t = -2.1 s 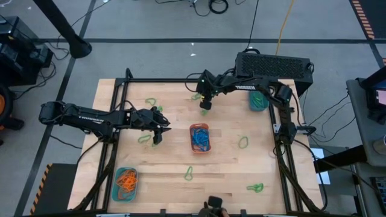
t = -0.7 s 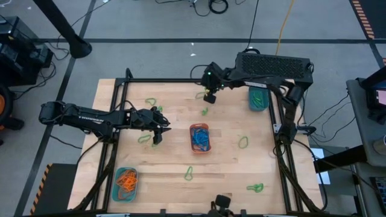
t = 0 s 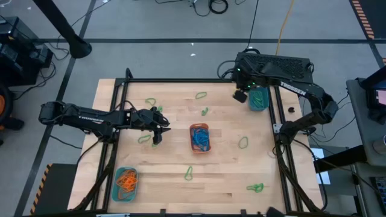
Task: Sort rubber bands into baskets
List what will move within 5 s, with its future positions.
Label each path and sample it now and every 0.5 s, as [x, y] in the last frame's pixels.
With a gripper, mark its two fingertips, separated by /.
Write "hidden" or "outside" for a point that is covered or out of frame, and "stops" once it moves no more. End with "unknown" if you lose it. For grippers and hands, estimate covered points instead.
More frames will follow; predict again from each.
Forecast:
robot's right gripper: [240, 86]/[240, 86] [260, 96]/[260, 96] [263, 98]/[263, 98] [263, 99]/[267, 96] [246, 108]/[250, 105] [248, 151]/[251, 146] [254, 185]/[252, 179] [252, 190]/[249, 184] [252, 191]/[250, 186] [247, 184]/[247, 183] [242, 164]/[242, 164]

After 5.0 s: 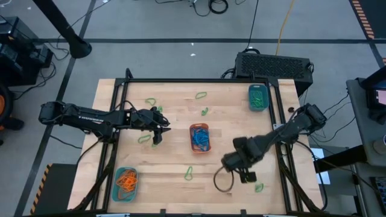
robot's left gripper: [170, 124]/[171, 129] [168, 124]/[169, 129] [162, 124]/[163, 129] [160, 122]/[161, 127] [157, 116]/[159, 122] [157, 117]/[159, 122] [157, 119]/[159, 124] [152, 132]/[154, 137] [157, 138]/[158, 143] [155, 142]/[157, 146] [156, 146]/[157, 149]
robot's right gripper: [242, 164]/[242, 164] [244, 121]/[244, 121] [255, 90]/[255, 90] [260, 93]/[260, 93] [262, 98]/[262, 98] [263, 94]/[265, 91] [247, 96]/[251, 93] [209, 112]/[210, 108] [193, 133]/[193, 127] [192, 137]/[191, 132] [192, 137]/[191, 132]

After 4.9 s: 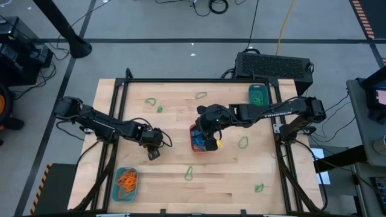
robot's left gripper: [156, 145]/[157, 149] [160, 148]/[160, 148] [170, 154]/[170, 154] [172, 154]/[172, 154] [172, 155]/[172, 155] [173, 152]/[173, 154] [171, 143]/[170, 149] [164, 133]/[164, 139] [162, 127]/[163, 133] stops
robot's right gripper: [192, 137]/[191, 132] [193, 138]/[191, 132] [189, 145]/[188, 139] [181, 157]/[178, 149] [174, 157]/[171, 148] [175, 149]/[174, 149] [187, 139]/[187, 139] [224, 111]/[224, 111] [251, 96]/[251, 96] [258, 94]/[258, 94] [256, 94]/[259, 92]

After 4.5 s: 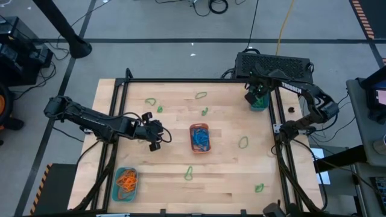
green rubber band: [160, 109] [160, 109] [160, 109] [160, 109] hidden hidden hidden hidden [177, 124] stops
robot's left gripper: [162, 128]/[163, 133] [162, 128]/[163, 134] [157, 127]/[159, 133] [153, 112]/[156, 117] [156, 105]/[160, 108] [155, 106]/[159, 109] [161, 110]/[161, 110] [171, 117]/[171, 117] [175, 124]/[175, 124] [175, 125]/[175, 125] [175, 122]/[175, 123]
robot's right gripper: [258, 94]/[258, 94] [256, 94]/[259, 92] [248, 90]/[252, 87] [219, 101]/[222, 97] [208, 103]/[209, 99] [209, 104]/[210, 99] [209, 104]/[210, 99] [200, 118]/[200, 113] [178, 131]/[178, 122] [177, 130]/[177, 119] [177, 125]/[177, 124]

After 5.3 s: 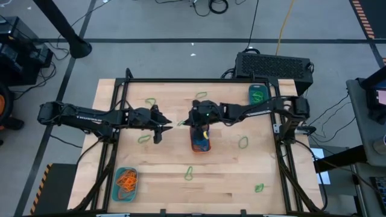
green rubber band: [181, 123] hidden hidden hidden hidden [257, 99] hidden hidden hidden hidden [257, 99]
green rubber band: [144, 139] [144, 139] [144, 139] [144, 139] [144, 139] [144, 139] [144, 139] [144, 139] [155, 139] [167, 140] [179, 141]
robot's left gripper: [172, 123]/[173, 127] [161, 124]/[163, 129] [161, 123]/[163, 128] [161, 123]/[163, 128] [161, 123]/[163, 128] [157, 126]/[159, 131] [150, 130]/[153, 134] [147, 135]/[150, 139] [152, 138]/[152, 138] [176, 141]/[176, 141] [180, 138]/[180, 138]
robot's right gripper: [182, 123]/[182, 123] [233, 105]/[233, 105] [258, 94]/[258, 94] [260, 100]/[262, 98] [258, 99]/[262, 96] [227, 101]/[230, 98] [211, 118]/[213, 113] [211, 121]/[212, 116] [205, 119]/[207, 114] [191, 136]/[191, 131] [178, 145]/[178, 138]

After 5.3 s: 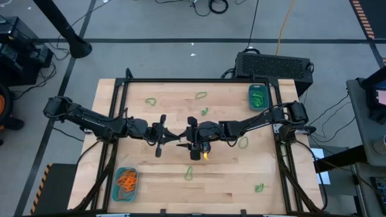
green rubber band: [180, 142] [180, 142] hidden hidden hidden [258, 99] [258, 99] [258, 99] hidden hidden [258, 99]
robot's left gripper: [180, 139]/[180, 139] [180, 138]/[180, 140] [176, 135]/[176, 141] [162, 132]/[163, 138] [150, 106]/[154, 111] stops
robot's right gripper: [177, 144]/[176, 137] [178, 141]/[178, 140] [201, 122]/[201, 122] [246, 93]/[246, 93] [255, 94]/[255, 94] [255, 97]/[257, 95] [243, 94]/[247, 92] [212, 107]/[213, 104] [203, 115]/[203, 111] [204, 112]/[204, 111] [212, 102]/[212, 102]

